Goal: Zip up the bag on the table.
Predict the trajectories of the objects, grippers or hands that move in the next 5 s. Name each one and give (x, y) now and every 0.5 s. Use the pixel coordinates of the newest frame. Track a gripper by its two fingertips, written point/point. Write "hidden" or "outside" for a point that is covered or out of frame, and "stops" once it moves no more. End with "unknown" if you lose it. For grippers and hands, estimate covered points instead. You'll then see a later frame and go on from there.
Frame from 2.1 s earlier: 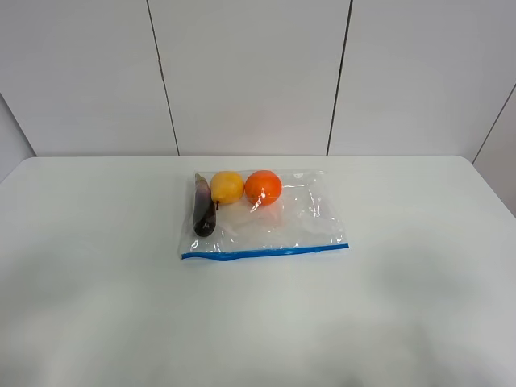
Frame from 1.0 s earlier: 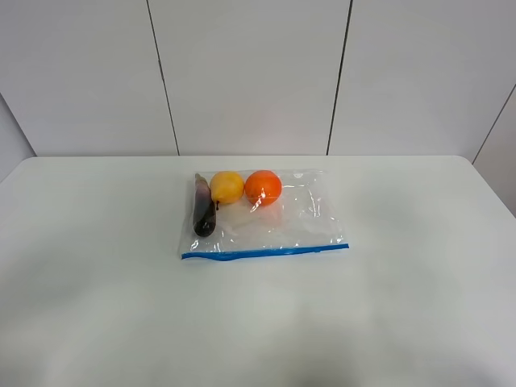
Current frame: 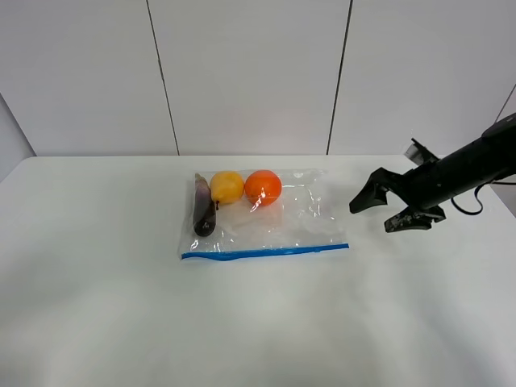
clear zip bag with blue seal: (263, 215) (263, 215) (262, 215) (262, 215) (262, 215) (259, 213) (255, 207) (244, 186) (233, 179) stops
purple eggplant: (204, 208) (204, 208) (204, 208) (203, 208) (203, 208) (201, 206) (197, 205) (192, 190) (188, 185) (189, 190) (195, 199)
yellow pear: (227, 187) (227, 187) (227, 187) (227, 187) (226, 187) (224, 186) (220, 184) (218, 177) stops
orange: (263, 188) (263, 188) (263, 188) (263, 188) (263, 188) (260, 187) (255, 185) (252, 177) (250, 174) (249, 170) (253, 166)
left gripper: outside outside outside outside outside outside outside (30, 211)/(0, 185) (79, 166)/(47, 141) (142, 128)/(105, 100) (205, 140)/(166, 106)
right gripper: (351, 210)/(385, 228) (320, 224)/(348, 242) (308, 232)/(338, 248) (313, 241)/(338, 255) (322, 245)/(336, 253) (324, 242)/(330, 246) (318, 230)/(322, 234) (307, 187)/(310, 192) (292, 166)/(294, 171) (275, 150)/(277, 156) (265, 136)/(268, 143)

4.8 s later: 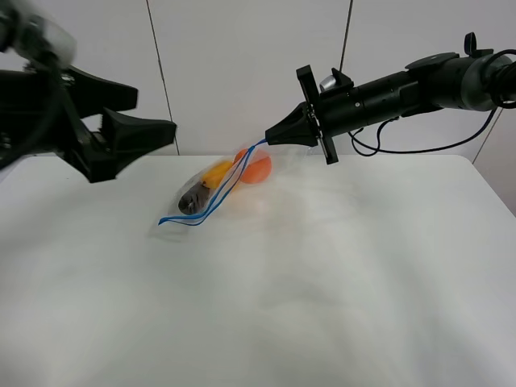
clear zip bag with blue seal: (231, 178) (232, 179) (232, 179) (233, 179) (233, 179) (234, 180) (238, 169) (251, 147) (252, 142) (252, 138) (248, 136)
purple eggplant: (194, 198) (196, 199) (196, 200) (196, 201) (196, 201) (197, 201) (197, 196) (205, 174) (200, 170) (195, 167) (189, 164)
yellow pear: (218, 176) (220, 177) hidden hidden (221, 178) (222, 178) (224, 176) (241, 167) (236, 171) (230, 176) (224, 175)
orange: (252, 166) (253, 166) (253, 166) (254, 166) (254, 166) (254, 166) (256, 162) (271, 154) (268, 159) (265, 164) (260, 165)
left gripper: (176, 131)/(137, 98) (265, 157)/(225, 123) (284, 170)/(248, 135) (272, 163)/(249, 143) (264, 155)/(254, 148) (261, 150)/(259, 148) (249, 144)/(247, 142) (225, 136)/(223, 133) (199, 131)/(196, 129) (172, 127)/(170, 125) (153, 125)/(151, 123)
right gripper: (265, 136)/(268, 143) (265, 136)/(268, 143) (265, 136)/(268, 143) (265, 136)/(268, 143) (265, 136)/(268, 143) (265, 136)/(268, 143) (260, 122)/(262, 129) (273, 95)/(274, 101) (282, 85)/(283, 91) (290, 76)/(290, 82) (293, 73)/(293, 79)

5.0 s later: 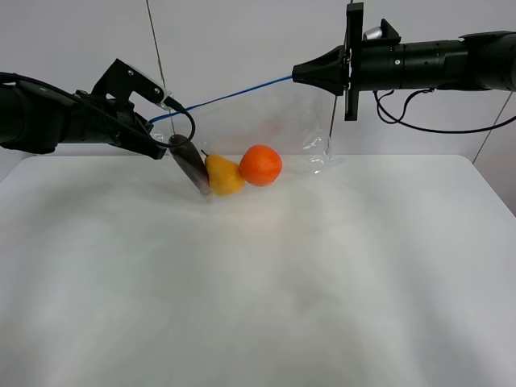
clear zip bag with blue seal: (248, 136) (249, 137) (255, 135) (253, 137) (251, 139) (246, 146) (240, 158) (231, 169) (231, 170) (236, 180) (249, 202)
purple eggplant: (189, 164) (191, 165) (201, 169) (199, 170) (198, 171) (192, 172) (183, 174) (173, 184) (173, 184) (182, 197) (200, 225)
yellow pear: (224, 175) (226, 176) (236, 180) (235, 180) (234, 181) (227, 183) (218, 186) (208, 189) (208, 190) (210, 194) (215, 201)
orange: (260, 165) (262, 166) (272, 165) (271, 167) (270, 168) (264, 172) (256, 177) (246, 179) stops
left gripper: (153, 125)/(151, 123) (152, 127)/(150, 125) (163, 138)/(152, 127) (136, 148)/(141, 136) (110, 159)/(131, 144) (81, 168)/(115, 156) (51, 177)/(97, 171) (14, 163)/(71, 161) outside outside outside
right gripper: (293, 73)/(293, 79) (293, 71)/(293, 77) (297, 67)/(297, 73) (297, 70)/(297, 76) (297, 72)/(297, 78) (299, 87)/(300, 92) (302, 109)/(303, 115) (303, 131)/(306, 138) (303, 132)/(305, 138) (302, 134)/(312, 145) (301, 137)/(328, 158)

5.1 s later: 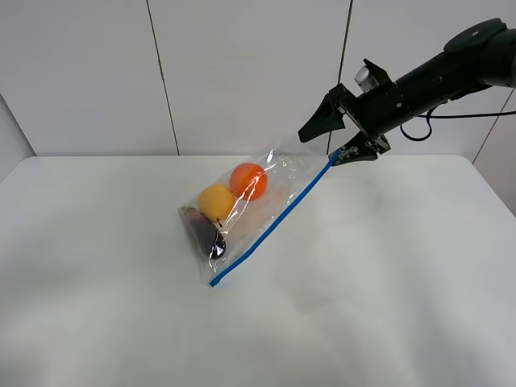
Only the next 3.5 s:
clear zip bag with blue seal: (252, 207) (266, 225) stops
orange: (248, 181) (260, 193) stops
right gripper: (301, 138)/(332, 161) (349, 168)/(393, 174) (420, 147)/(474, 151) (455, 167)/(506, 172) (482, 216)/(514, 222) outside outside outside

